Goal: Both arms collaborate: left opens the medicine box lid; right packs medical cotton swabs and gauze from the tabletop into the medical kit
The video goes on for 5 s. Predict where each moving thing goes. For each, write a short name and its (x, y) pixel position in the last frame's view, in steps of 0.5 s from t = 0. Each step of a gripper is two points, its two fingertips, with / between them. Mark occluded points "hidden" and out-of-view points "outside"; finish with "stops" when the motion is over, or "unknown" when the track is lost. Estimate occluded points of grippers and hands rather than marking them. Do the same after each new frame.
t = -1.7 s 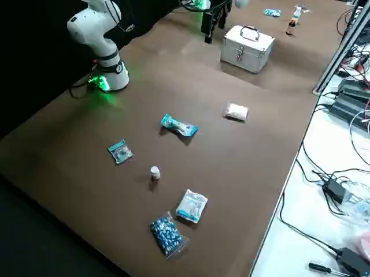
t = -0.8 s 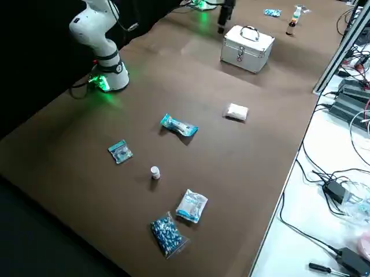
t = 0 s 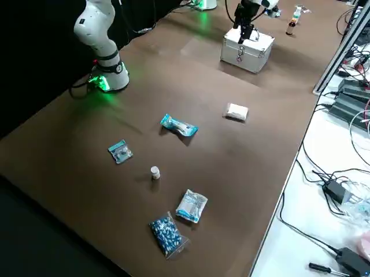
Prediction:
robot's left gripper: outside outside (273, 0)/outside (255, 23)/(258, 20) (251, 27)/(254, 24) (248, 28)/(250, 26) (248, 31)/(249, 29) (250, 31)/(250, 31) (251, 31)/(251, 30) (254, 24)/(254, 24) (258, 18)/(258, 17)
robot's right gripper: (240, 43)/(236, 29) (246, 44)/(236, 32) (256, 49)/(241, 40) (255, 54)/(240, 46) (253, 55)/(239, 48) (248, 56)/(234, 50) (244, 57)/(234, 52) (244, 55)/(236, 51) (244, 55)/(237, 51) stops

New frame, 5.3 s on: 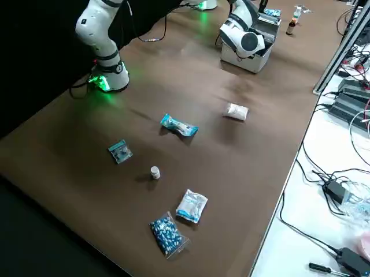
robot's left gripper: (259, 17)/(259, 16) (260, 17)/(260, 16) (264, 16)/(264, 14) (274, 11)/(274, 8) outside outside outside outside stops
robot's right gripper: (244, 54)/(239, 52) (244, 54)/(239, 52) (244, 54)/(239, 52) (244, 54)/(239, 51) (244, 54)/(238, 50) (252, 54)/(242, 50) (263, 55)/(251, 50) (261, 49)/(248, 35) (246, 49)/(241, 30) (229, 50)/(233, 33) (213, 79)/(221, 64)

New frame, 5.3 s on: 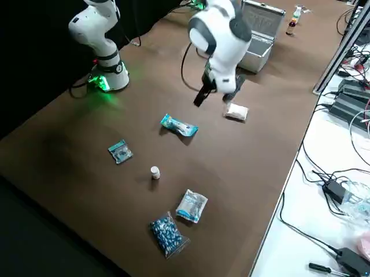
long blue cotton swab packet: (179, 126) (179, 126) (179, 126) (179, 126) (179, 126) (181, 124) (203, 92) (226, 60) (246, 34) (250, 39) (248, 52)
robot's right gripper: (196, 107)/(206, 93) (182, 121)/(190, 111) (178, 126)/(185, 117) (176, 127)/(182, 121) (176, 128)/(180, 122) (179, 126)/(180, 125) (193, 113)/(193, 112) (223, 61)/(224, 61) (246, 32)/(247, 32) (249, 38)/(250, 38) (246, 41)/(253, 34)

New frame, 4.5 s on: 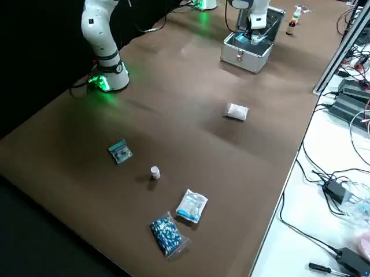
long blue cotton swab packet: (250, 39) (248, 51) hidden hidden hidden hidden hidden hidden hidden hidden hidden
white gauze packet: (236, 112) (236, 112) (236, 112) (236, 112) (236, 112) (237, 111) (238, 110) (238, 109) (242, 98) (246, 85) (247, 49)
robot's right gripper: (249, 38)/(250, 37) (246, 41)/(252, 35) (249, 56)/(256, 49) (245, 87)/(251, 77) (242, 109)/(247, 96) (238, 116)/(242, 104) (236, 118)/(240, 107) (238, 112)/(240, 108) (241, 108)/(243, 105) (245, 89)/(247, 87) (248, 52)/(250, 50)

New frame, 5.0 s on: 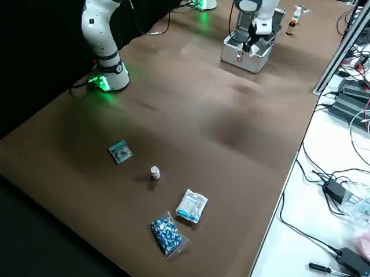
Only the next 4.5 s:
robot's right gripper: (248, 52)/(250, 50) (244, 41)/(248, 37) (246, 41)/(255, 31) (247, 50)/(255, 41) (240, 68)/(248, 54) (229, 68)/(238, 52) (225, 59)/(235, 43) (222, 58)/(231, 43) (218, 48)/(228, 32) (208, 41)/(221, 26)

